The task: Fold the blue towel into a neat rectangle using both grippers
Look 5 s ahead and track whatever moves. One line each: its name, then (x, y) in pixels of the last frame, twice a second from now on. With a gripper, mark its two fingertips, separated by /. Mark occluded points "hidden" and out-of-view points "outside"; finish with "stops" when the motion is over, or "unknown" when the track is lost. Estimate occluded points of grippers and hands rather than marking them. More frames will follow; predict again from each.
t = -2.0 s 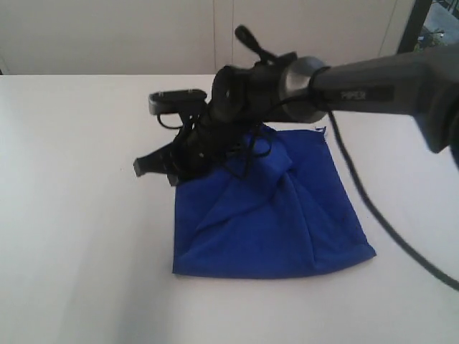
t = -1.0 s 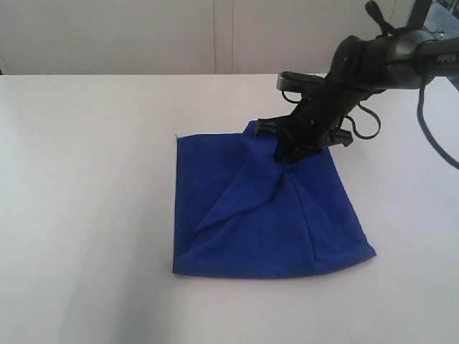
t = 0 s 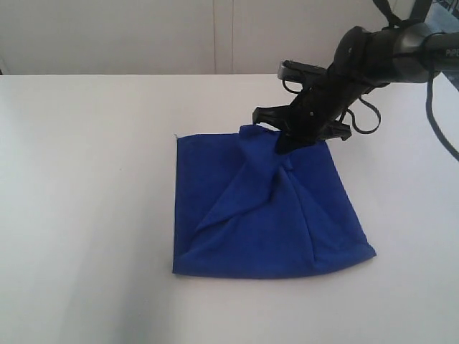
robot's right gripper: (278, 150)/(279, 150) (245, 158)/(248, 159) (268, 135)/(281, 137) (282, 161)/(294, 163) (288, 161)/(288, 162) (284, 164)/(290, 166) (287, 149)/(288, 149) (274, 152)/(275, 152) (263, 168)/(269, 167) (284, 132)/(296, 134) (285, 160)/(298, 169)

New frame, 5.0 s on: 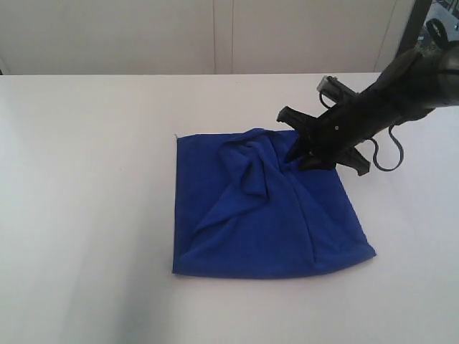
robot's left gripper: outside outside outside outside outside outside outside outside outside (12, 116)/(16, 116) (159, 136)/(161, 137)
robot's right gripper: (285, 160)/(298, 169) (285, 165)/(297, 175) (278, 155)/(289, 166) (275, 144)/(286, 154) (252, 144)/(263, 153) (263, 146)/(275, 154) (274, 152)/(274, 153) (275, 148)/(275, 148) (266, 147)/(266, 147) (262, 149)/(262, 149) (277, 144)/(278, 144)

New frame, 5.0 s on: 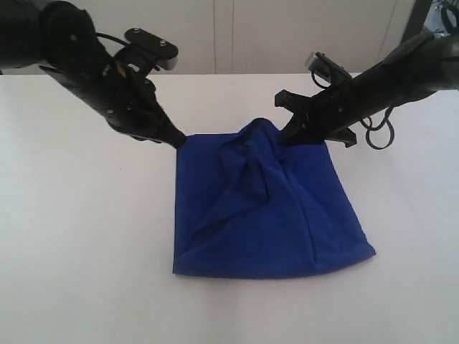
blue towel: (264, 207) (264, 208) (264, 208) (264, 208) (264, 208) (264, 208) (264, 208) (264, 208) (264, 208) (263, 203) (265, 197)
robot's left gripper: (159, 136)/(161, 137) (217, 129)/(240, 146) (236, 145)/(261, 171) (230, 148)/(237, 159) (202, 131)/(205, 132) (178, 163)/(209, 160) (190, 164)/(220, 157) (200, 174)/(230, 166) (210, 174)/(213, 174) (187, 137)/(189, 137) (201, 136)/(203, 136)
robot's right gripper: (277, 144)/(278, 144) (276, 156)/(276, 157) (276, 155)/(277, 155) (277, 155)/(277, 155) (277, 155)/(277, 155) (277, 155)/(277, 155) (277, 155)/(277, 155) (277, 155)/(277, 155) (277, 155)/(277, 155) (299, 133)/(300, 133) (322, 91)/(323, 91)

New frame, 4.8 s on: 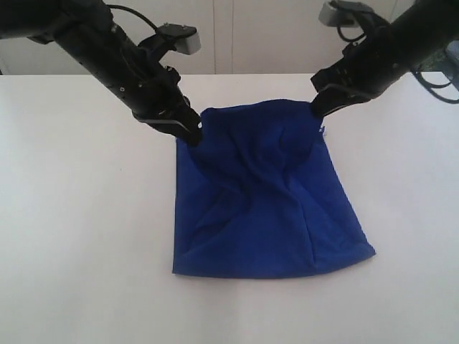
blue towel: (263, 199) (268, 194) (284, 202) (295, 225) (285, 245) (280, 234) (274, 218) (269, 205) (268, 203) (268, 204) (268, 207)
robot's left gripper: (197, 139)/(199, 140) (217, 141)/(220, 142) (223, 216)/(226, 219) (208, 241)/(211, 245) (205, 182)/(208, 185) (201, 152)/(204, 153) (196, 115)/(199, 116) (193, 90)/(196, 91) (196, 110)/(199, 111) (190, 114)/(193, 115) (192, 118)/(194, 119)
robot's right gripper: (314, 112)/(314, 112) (342, 89)/(342, 89) (405, 106)/(405, 106) (431, 131)/(431, 130) (376, 146)/(376, 146) (348, 125)/(348, 125) (333, 105)/(333, 104) (324, 90)/(325, 90) (320, 104)/(321, 104) (319, 110)/(319, 110) (308, 109)/(308, 109)

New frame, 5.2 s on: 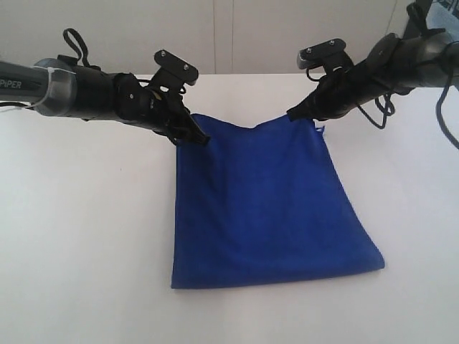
robot's left gripper: (192, 121)/(194, 122) (192, 123)/(194, 124) (192, 132)/(194, 134) (184, 112)/(203, 131) (176, 107)/(179, 108) (194, 121)/(196, 121) (193, 137)/(194, 137) (192, 137)/(194, 137) (192, 137)/(194, 137) (191, 130)/(193, 130) (190, 124)/(192, 124)
robot's right gripper: (307, 115)/(308, 115) (312, 113)/(312, 113) (316, 114)/(319, 113) (308, 109)/(327, 104) (304, 119)/(318, 117) (303, 124)/(318, 122) (304, 127)/(319, 126) (315, 144)/(317, 144) (331, 159)/(332, 159) (338, 133)/(339, 133) (347, 143)/(347, 143)

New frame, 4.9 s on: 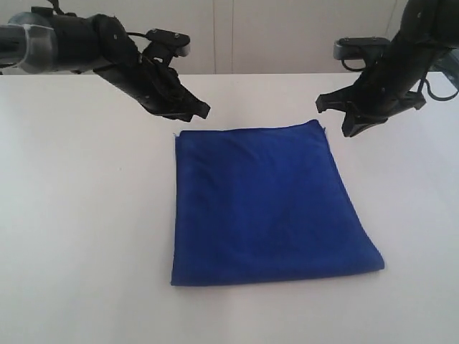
blue towel: (268, 210) (268, 210) (268, 210) (270, 210) (273, 211) (258, 210) (244, 209) (233, 208) (230, 208) stops
robot's left gripper: (191, 115)/(193, 115) (204, 165)/(206, 166) (201, 177)/(203, 177) (203, 175)/(205, 176) (200, 165)/(202, 165) (196, 193)/(198, 194) (173, 193)/(175, 194) (156, 192)/(158, 193) (153, 183)/(155, 184) (149, 216)/(152, 217) (144, 254)/(146, 256)
robot's right gripper: (346, 133)/(346, 133) (337, 172)/(337, 172) (329, 183)/(329, 183) (340, 177)/(340, 177) (349, 138)/(349, 138) (351, 154)/(351, 154) (351, 154)/(351, 154) (351, 154)/(351, 154) (351, 152)/(351, 152) (327, 215)/(327, 215) (303, 250)/(304, 250)

